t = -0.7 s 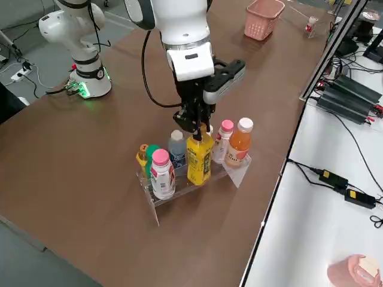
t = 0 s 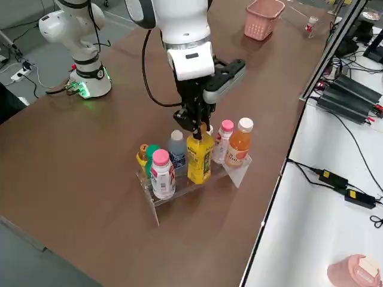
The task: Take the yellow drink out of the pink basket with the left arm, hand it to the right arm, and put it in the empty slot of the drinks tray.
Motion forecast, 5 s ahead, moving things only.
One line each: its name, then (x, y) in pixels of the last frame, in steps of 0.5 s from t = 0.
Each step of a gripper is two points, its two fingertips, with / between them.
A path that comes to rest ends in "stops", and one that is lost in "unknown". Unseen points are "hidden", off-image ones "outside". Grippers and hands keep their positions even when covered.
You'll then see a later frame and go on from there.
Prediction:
robot's right gripper: (198, 137)/(206, 130) (194, 138)/(202, 131) (194, 140)/(201, 132) (191, 139)/(205, 127) (186, 124)/(206, 107) (183, 74)/(202, 57) (186, 39)/(201, 24) (190, 43)/(205, 33) (189, 44)/(205, 33) (184, 45)/(199, 34) (185, 44)/(200, 33)

